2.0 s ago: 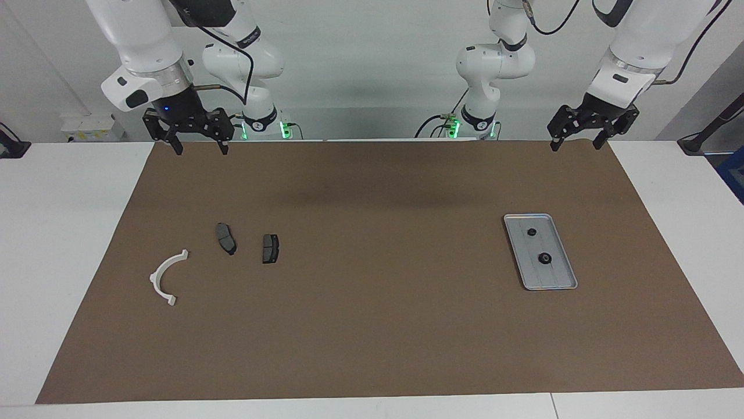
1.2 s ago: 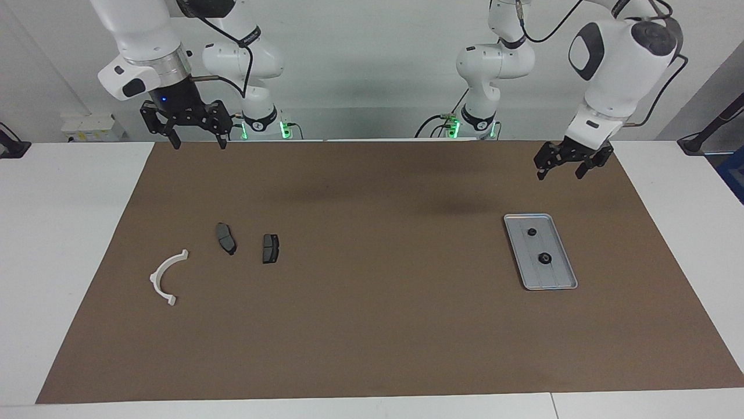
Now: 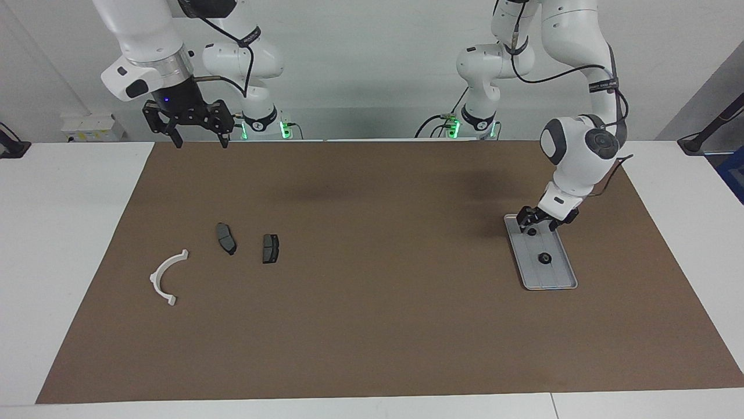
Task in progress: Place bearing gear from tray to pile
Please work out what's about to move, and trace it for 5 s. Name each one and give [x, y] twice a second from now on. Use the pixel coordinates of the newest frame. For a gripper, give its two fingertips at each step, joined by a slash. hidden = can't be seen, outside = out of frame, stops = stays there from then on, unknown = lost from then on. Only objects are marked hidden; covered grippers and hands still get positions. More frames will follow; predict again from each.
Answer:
small black bearing gear: [531, 232] [531, 232] [531, 232] [531, 232] [448, 219] [397, 226] [385, 236] stops
robot's left gripper: [523, 232]/[550, 230] [520, 233]/[546, 231] [520, 232]/[543, 231] [529, 234]/[536, 234] [484, 224]/[492, 222] [383, 226]/[390, 223] [381, 238]/[388, 235] [379, 239]/[390, 235] [442, 223]/[474, 214] [552, 227]/[584, 223] [537, 255]/[566, 251]
robot's right gripper: [182, 145]/[224, 145] [182, 145]/[224, 145] [182, 145]/[224, 145] [182, 145]/[224, 145] [182, 144]/[224, 144] [180, 144]/[222, 145] [192, 158]/[233, 159] [241, 208]/[277, 210] [271, 235]/[303, 239] [338, 233]/[368, 242] [370, 238]/[398, 250]

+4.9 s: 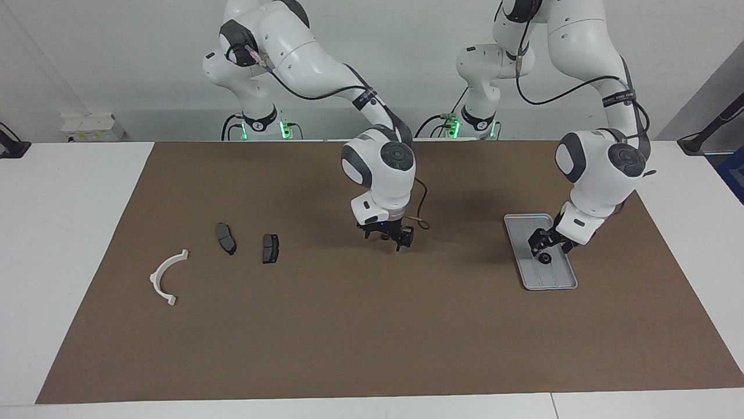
small black bearing gear: [385, 236] [385, 236] [385, 236] [385, 236] [384, 237] [333, 242] [230, 270] [212, 296] stops
large black bearing gear: [544, 257] [544, 257] [544, 257] [544, 257] [557, 249] [572, 236] [453, 226] [391, 236] [380, 240] stops
robot's left gripper: [536, 255]/[564, 251] [540, 256]/[567, 253] [534, 257]/[560, 254] [539, 259]/[550, 258] [556, 247]/[567, 245] [576, 232]/[589, 230] [444, 229]/[456, 225] [380, 236]/[390, 232] [375, 241]/[385, 237] [373, 241]/[383, 238] [375, 245]/[397, 236]
robot's right gripper: [368, 238]/[397, 249] [373, 235]/[400, 248] [373, 235]/[396, 250] [378, 236]/[394, 246] [386, 235]/[393, 239] [345, 239]/[353, 243] [220, 271]/[230, 270] [204, 299]/[213, 298] [203, 303]/[220, 301] [195, 283]/[231, 279] [222, 253]/[261, 252]

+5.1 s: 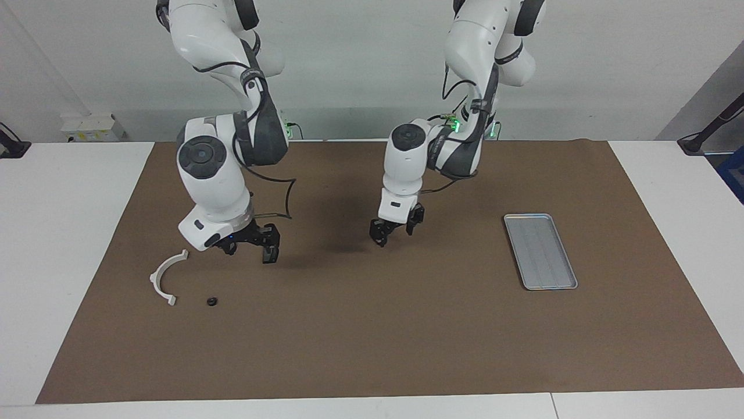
large black bearing gear: [380, 240] [380, 240] [380, 240] [380, 240] [380, 240] [381, 241] [371, 240] [290, 265] [253, 289] [250, 297] [250, 298]
robot's left gripper: [381, 246]/[406, 235] [561, 213]/[594, 203] [613, 158]/[650, 152] [569, 164]/[606, 159] [563, 163]/[601, 159] [555, 155]/[593, 152] [555, 146]/[593, 143] [554, 146]/[592, 143] [548, 146]/[586, 143] [542, 145]/[579, 144] [542, 145]/[579, 144]
robot's right gripper: [229, 251]/[267, 250] [330, 223]/[362, 235] [371, 231]/[396, 248] [369, 236]/[392, 253] [374, 232]/[395, 246] [380, 237]/[388, 243] [367, 236]/[376, 241] [275, 257]/[287, 260] [248, 287]/[260, 288] [244, 292]/[258, 293] [237, 290]/[270, 291]

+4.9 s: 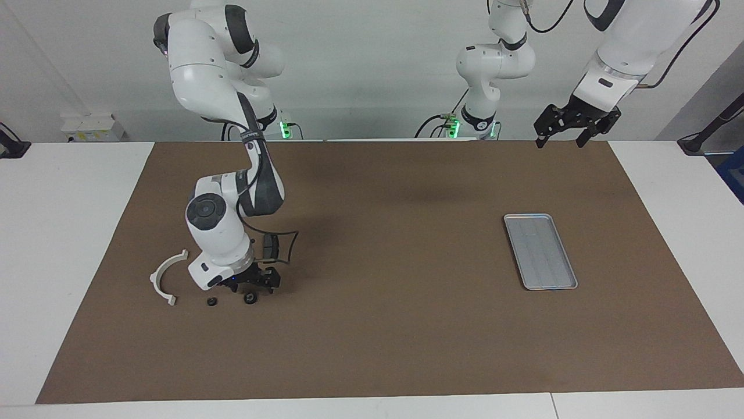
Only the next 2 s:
robot's right gripper: [236, 290]/[270, 291] [235, 290]/[268, 291] [211, 272]/[248, 274] [182, 154]/[224, 156] [185, 127]/[227, 130]

